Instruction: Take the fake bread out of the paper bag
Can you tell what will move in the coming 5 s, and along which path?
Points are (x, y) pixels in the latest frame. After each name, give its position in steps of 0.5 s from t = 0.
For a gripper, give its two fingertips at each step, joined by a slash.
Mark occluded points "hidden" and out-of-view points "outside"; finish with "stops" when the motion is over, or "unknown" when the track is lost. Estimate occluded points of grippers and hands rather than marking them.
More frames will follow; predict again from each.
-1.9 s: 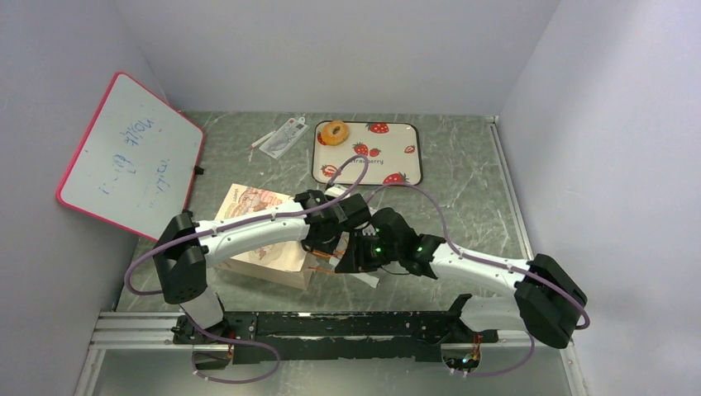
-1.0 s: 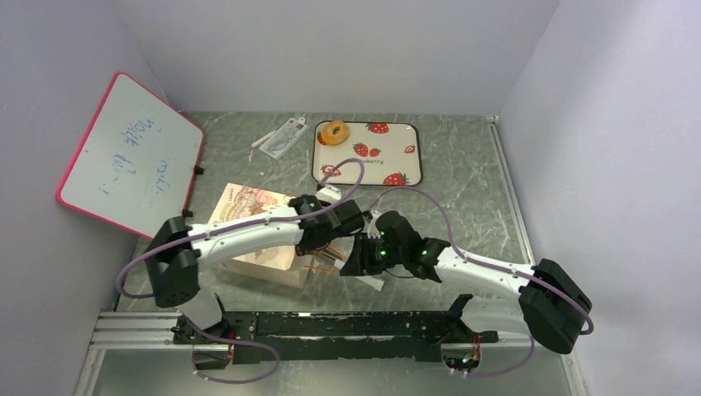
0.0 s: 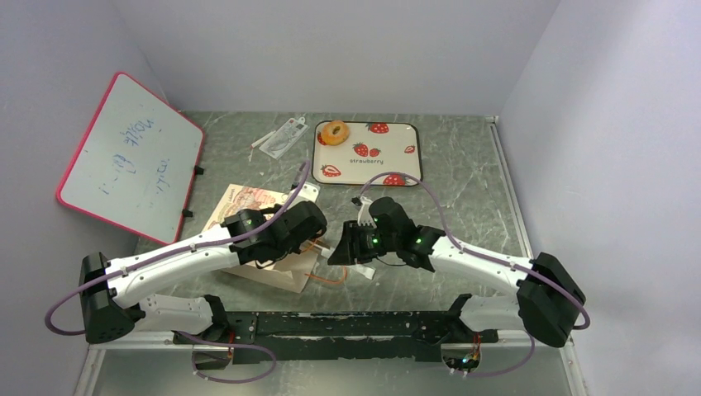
paper bag with orange handles: (263, 238) (263, 238) (264, 237) (263, 232) (251, 228) (247, 226) (253, 229) (257, 232) stops
metal tongs with white handle: (334, 256) (326, 256) (318, 252) (325, 249) (342, 239) (349, 202) (367, 150) (369, 140) (369, 144) (372, 153) (376, 161)
oval orange bread roll: hidden hidden hidden hidden (306, 208) (329, 169) (367, 122) (365, 120) (365, 125) (370, 132) (372, 136)
robot's left gripper: (292, 234)/(292, 235) (295, 235)/(295, 235) (296, 236)/(297, 236) (284, 220)/(284, 221) (269, 214)/(270, 214) (265, 211)/(265, 211) (260, 213)/(261, 213) (265, 217)/(265, 217) stops
robot's right gripper: (329, 261)/(337, 260) (322, 263)/(331, 261) (312, 259)/(320, 258) (322, 255)/(331, 253) (338, 245)/(348, 244) (343, 210)/(354, 212) (365, 156)/(375, 162) (365, 145)/(372, 152) (368, 150)/(373, 158) (368, 161)/(373, 168) (372, 167)/(377, 175)

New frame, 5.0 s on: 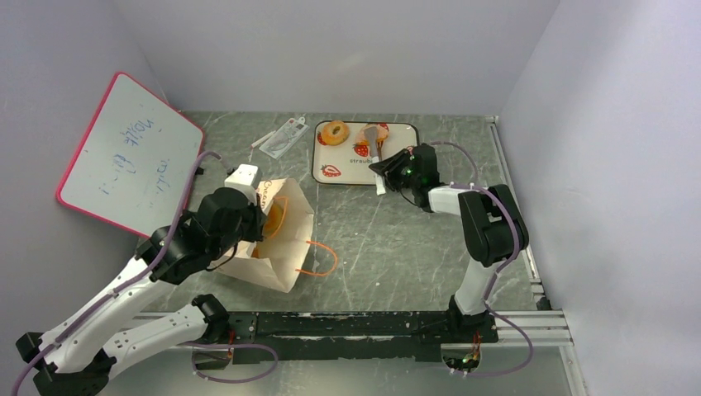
metal tongs with white handle: (376, 161) (377, 161) (378, 162) (389, 165) (395, 163) (399, 165) (398, 163) (403, 166) (408, 170) (407, 174) (401, 168)
oval orange bread roll: (372, 136) (372, 138) (372, 140) (375, 145) (381, 145) (386, 147) stops
robot's right gripper: (372, 167)/(376, 175) (372, 167)/(377, 176) (372, 166)/(376, 177) (386, 169)/(389, 181) (391, 166)/(394, 178) (395, 167)/(399, 179) (393, 166)/(397, 178) (398, 166)/(402, 175) (403, 172)/(407, 180) (402, 180)/(406, 188) (394, 172)/(397, 178)

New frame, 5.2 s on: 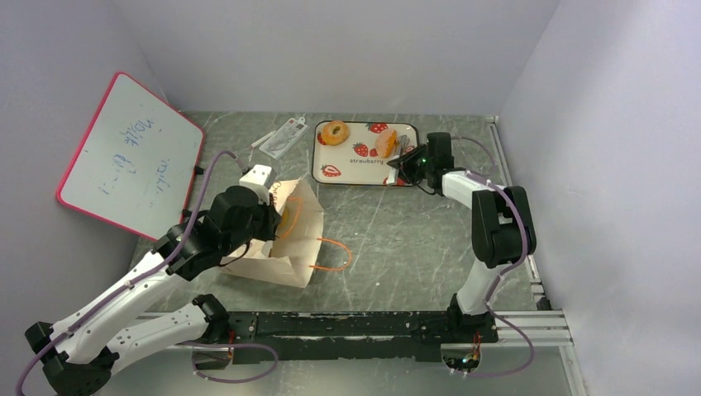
metal tongs with white handle: (396, 161) (376, 154) (375, 163) (378, 174) (378, 204) (368, 235) (348, 250) (334, 246) (328, 241) (325, 240) (317, 236)
oval orange bread roll: (387, 143) (367, 136) (363, 138) stops
robot's left gripper: (281, 217)/(281, 217) (281, 217)/(282, 217) (281, 217)/(281, 217) (287, 223)/(288, 224) (293, 223)/(294, 224) (295, 215)/(296, 215) (294, 214)/(294, 214) (292, 221)/(293, 221) (290, 221)/(291, 221) (289, 223)/(289, 224) (288, 226)/(289, 226)
robot's right gripper: (389, 164)/(392, 170) (368, 158)/(371, 164) (367, 149)/(371, 154) (372, 175)/(377, 179) (374, 211)/(379, 214) (373, 243)/(378, 246) (346, 262)/(351, 264) (333, 251)/(339, 254) (328, 249)/(334, 251) (325, 246)/(331, 249) (318, 244)/(324, 246)

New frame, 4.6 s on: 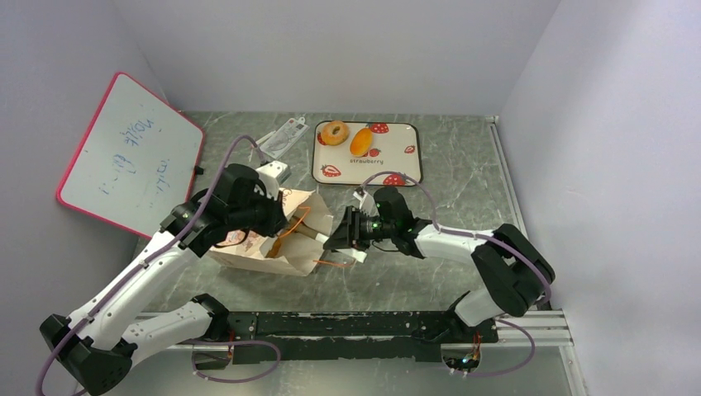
paper bag with orange handles: (271, 232) (264, 232) (262, 231) (261, 228) (254, 220) (246, 218) stops
metal tongs with white handle: (324, 240) (315, 234) (313, 233) (322, 230) (338, 225) (361, 205) (385, 181) (398, 165) (398, 161) stops
orange bagel: hidden hidden hidden (280, 209) (292, 196) (322, 168) (362, 145) (391, 135) stops
robot's left gripper: (288, 223)/(289, 223) (289, 227)/(289, 227) (286, 226)/(287, 226) (279, 216)/(279, 217) (269, 202)/(270, 203) (262, 201)/(263, 202) stops
robot's right gripper: (324, 246)/(331, 249) (315, 242)/(321, 245) (309, 239)/(314, 241) (321, 238)/(327, 239) (339, 237)/(345, 238) (360, 219)/(366, 221) (386, 184)/(393, 189) (395, 167)/(401, 173) stops

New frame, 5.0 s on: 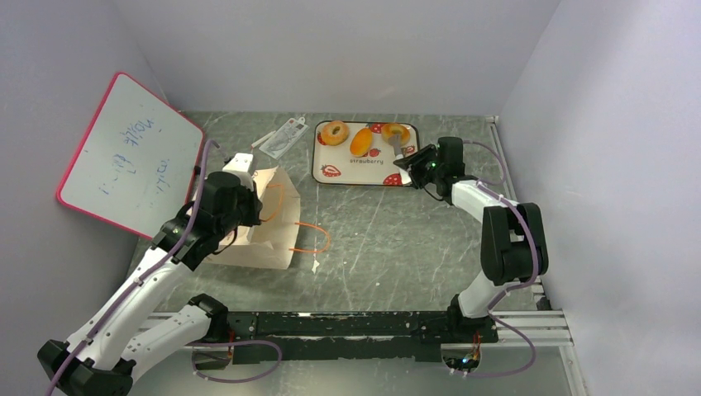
paper bag with orange handles: (245, 220) (251, 222) (264, 228) (269, 227) stops
metal tongs with white handle: (400, 158) (405, 157) (404, 168) (384, 206) (375, 239) (351, 262) (327, 253) (308, 240) (301, 245) (305, 254) (305, 259)
robot's left gripper: (261, 204)/(262, 204) (262, 205)/(262, 205) (275, 213)/(276, 213) (288, 216)/(289, 216) stops
robot's right gripper: (396, 163)/(400, 173) (400, 160)/(405, 170) (399, 176)/(405, 184) (381, 217)/(387, 220) (378, 251)/(383, 253) (358, 273)/(364, 274) (329, 259)/(335, 261) (303, 242)/(311, 247) (292, 251)/(301, 254) (303, 262)/(312, 264) (302, 265)/(310, 268)

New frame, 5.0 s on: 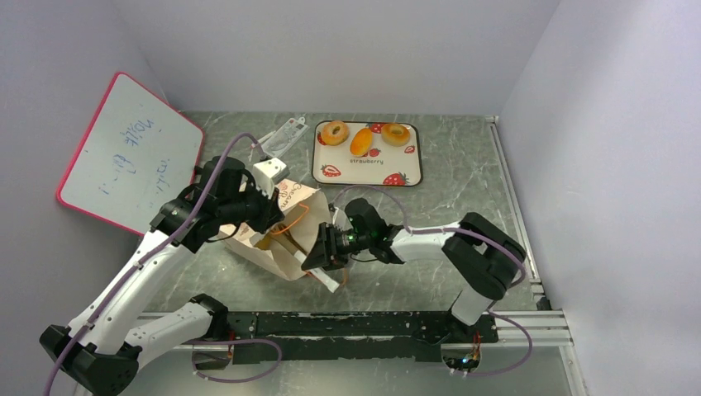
paper bag with orange handles: (273, 228) (272, 231) (272, 228) (267, 223) (254, 219) (242, 217) stops
metal tongs with white handle: (305, 259) (304, 258) (314, 254) (326, 249) (338, 232) (352, 208) (359, 190) (356, 181) stops
yellow bread slice: (261, 232) hidden (268, 226) (275, 221) (291, 201) (313, 174) (328, 160) (328, 156) (329, 159) stops
robot's left gripper: (285, 216)/(285, 217) (286, 218)/(286, 218) (279, 209)/(279, 210) (271, 201)/(271, 201) (263, 202)/(263, 202) (254, 203)/(255, 203) (253, 202)/(254, 202) stops
robot's right gripper: (302, 267)/(310, 269) (300, 265)/(303, 267) (310, 261)/(312, 262) (328, 262)/(330, 263) (334, 245)/(337, 246) (353, 218)/(356, 220) (358, 200)/(361, 203) (354, 189)/(357, 192) stops

